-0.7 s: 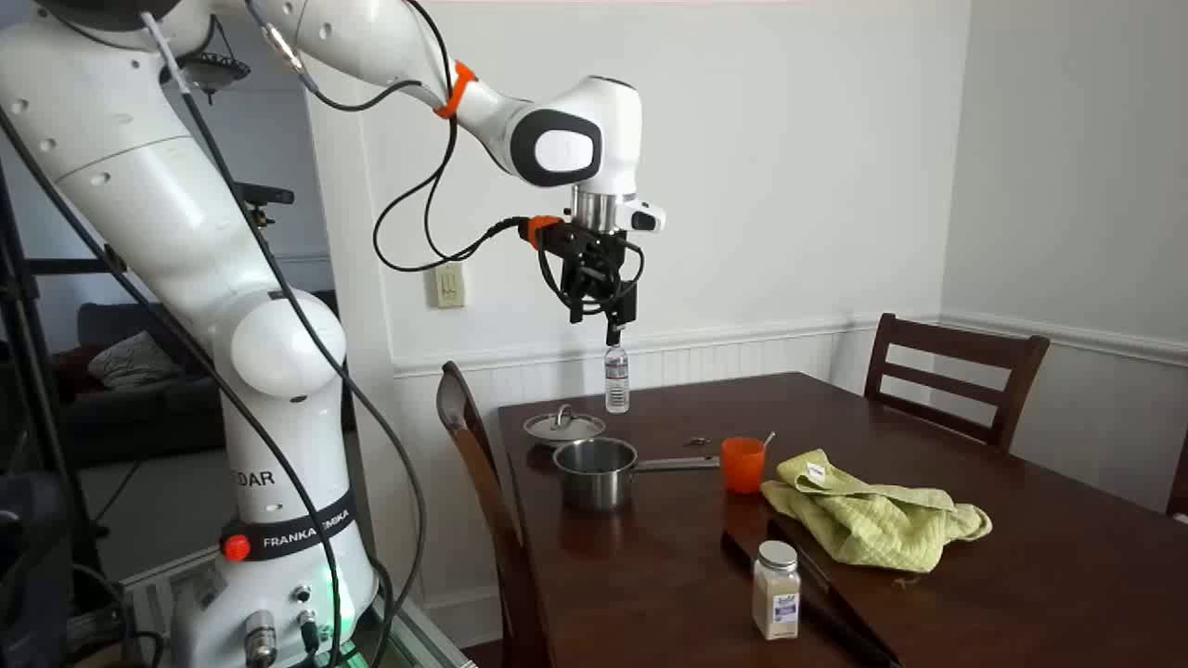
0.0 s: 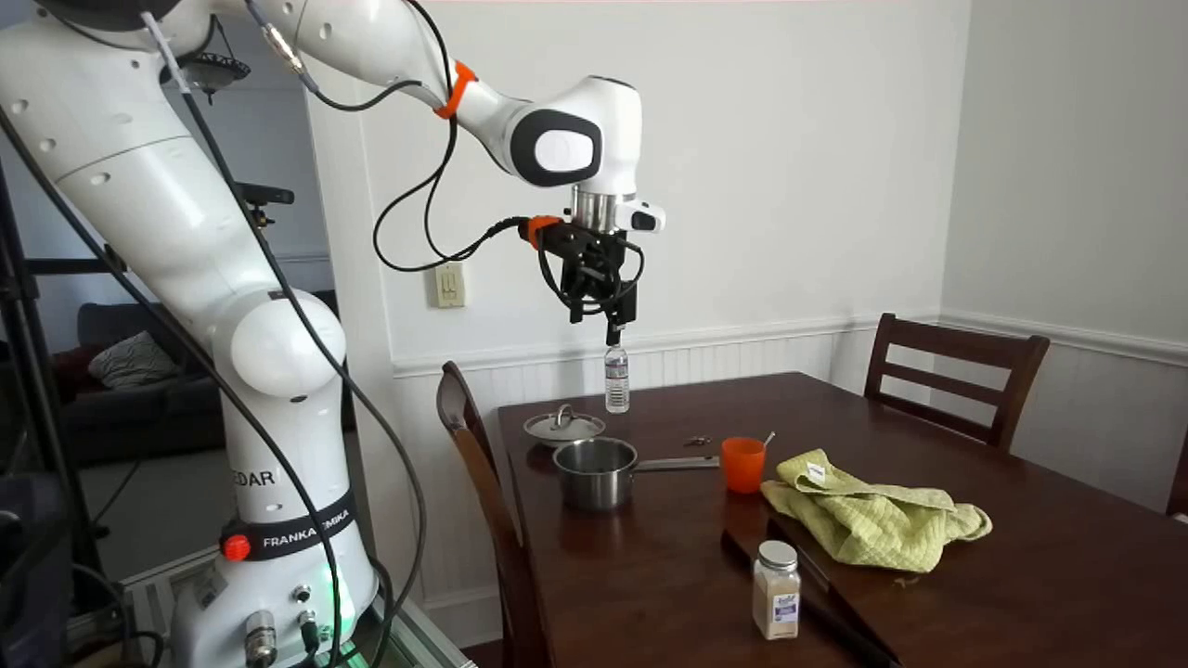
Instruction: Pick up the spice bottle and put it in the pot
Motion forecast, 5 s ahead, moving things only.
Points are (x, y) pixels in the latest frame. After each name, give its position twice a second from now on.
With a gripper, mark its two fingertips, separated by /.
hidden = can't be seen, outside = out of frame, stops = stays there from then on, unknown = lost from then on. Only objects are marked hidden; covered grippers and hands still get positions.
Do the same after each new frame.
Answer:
spice bottle with silver cap: (776, 590) (776, 590) (776, 590) (776, 590) (776, 590) (776, 590) (776, 590) (774, 590) (770, 588) (718, 506) (661, 429)
gripper: (613, 345)/(579, 325) (640, 343)/(607, 324) (730, 429)/(700, 399) (779, 529)/(749, 489) (784, 511)/(751, 475) (769, 539)/(740, 501) (795, 577)/(765, 533) (797, 589)/(769, 550) (788, 600)/(771, 577) (742, 516)/(719, 499) (671, 424)/(648, 416)

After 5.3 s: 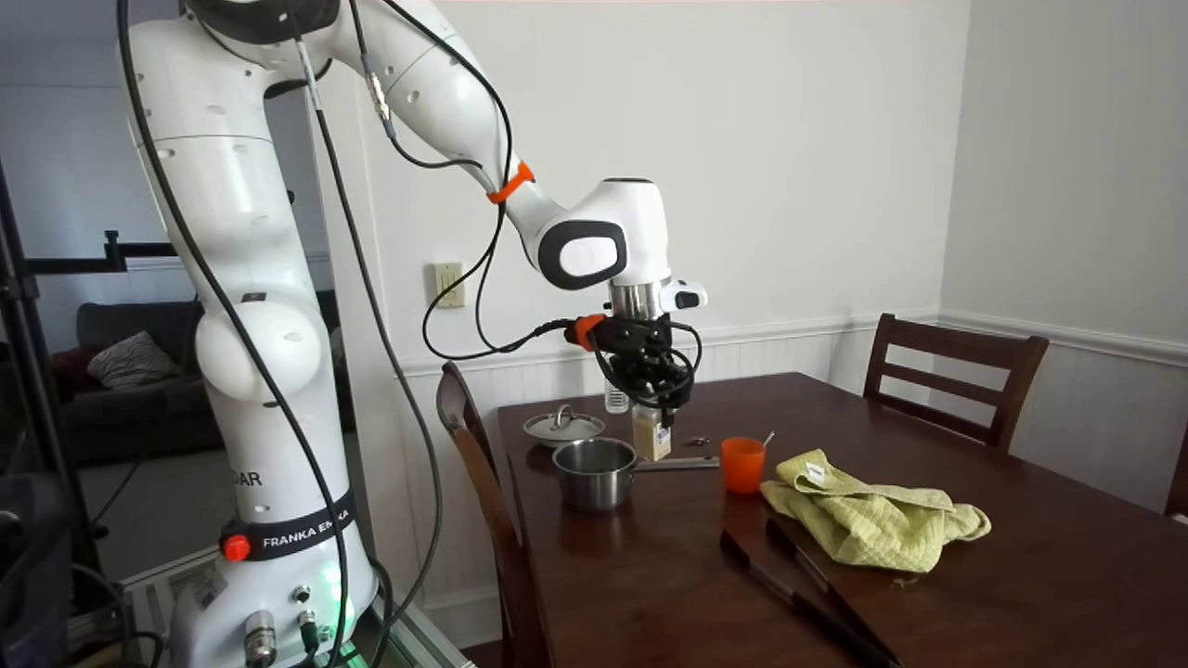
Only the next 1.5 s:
spice bottle with silver cap: (651, 425) (599, 416) (601, 438) (606, 454)
gripper: (668, 426)/(646, 419) (612, 414)/(590, 411) (619, 439)/(597, 435) (620, 453)/(598, 452)

